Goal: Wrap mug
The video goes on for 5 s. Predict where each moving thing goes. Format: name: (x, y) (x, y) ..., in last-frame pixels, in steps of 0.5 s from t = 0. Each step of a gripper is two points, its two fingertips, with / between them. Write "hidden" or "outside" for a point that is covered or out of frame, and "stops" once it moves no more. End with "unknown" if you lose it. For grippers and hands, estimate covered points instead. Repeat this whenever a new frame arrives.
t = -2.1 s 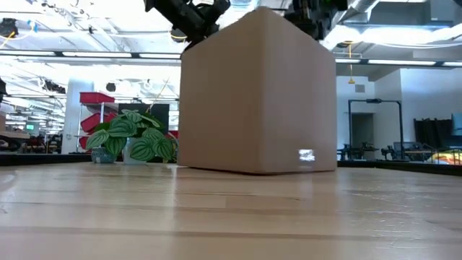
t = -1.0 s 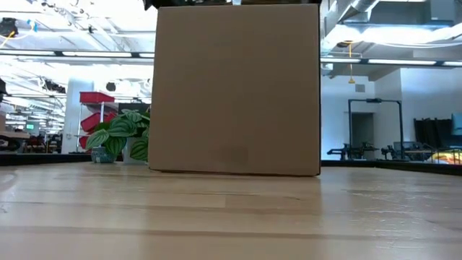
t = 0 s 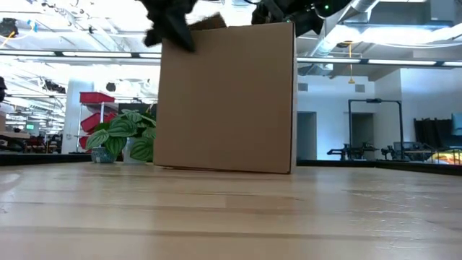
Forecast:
brown cardboard box: (227, 98) (248, 100) (248, 101) (253, 102) (257, 103) (262, 104) stops
left gripper: (192, 52)/(195, 51) (219, 52)/(222, 50) (222, 51)/(225, 49) (228, 48)/(231, 45) (233, 44)/(236, 42) (239, 40)/(242, 38) (240, 38)/(242, 36) (242, 45)/(245, 43) (245, 46)/(248, 44) (239, 37)/(242, 34) (233, 21)/(235, 18)
right gripper: (247, 41)/(244, 39) (267, 38)/(264, 35) (258, 45)/(256, 43) (261, 46)/(258, 44) (263, 48)/(260, 46) (265, 49)/(262, 47) (272, 51)/(269, 48) stops

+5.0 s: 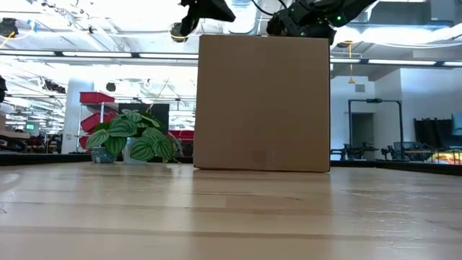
left gripper: (233, 21)/(235, 18) (224, 0)/(227, 0) (179, 2)/(181, 0) (159, 19)/(160, 16) (154, 30)/(154, 27) (145, 43)/(145, 40) (132, 66)/(132, 63) (129, 73)/(130, 70) stops
right gripper: (271, 49)/(269, 47) (275, 49)/(272, 47) (276, 49)/(273, 47) (276, 49)/(273, 47) (276, 48)/(273, 46) (275, 48)/(272, 45) (273, 46)/(270, 44) outside outside (373, 0)/(373, 0) (361, 28)/(362, 25)

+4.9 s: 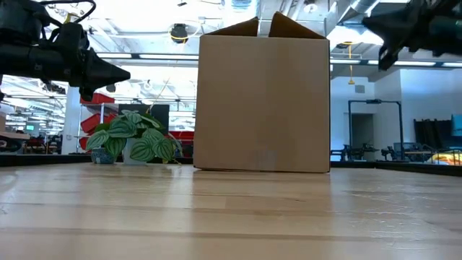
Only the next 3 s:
left gripper: (130, 77)/(130, 74) (126, 67)/(126, 64) (121, 60)/(121, 57) (75, 40)/(75, 37) (38, 29)/(38, 26) (32, 30)/(33, 27) (32, 30)/(32, 27)
right gripper: (362, 22)/(363, 19) (355, 50)/(355, 47) (353, 80)/(353, 77) (353, 92)/(353, 89) stops

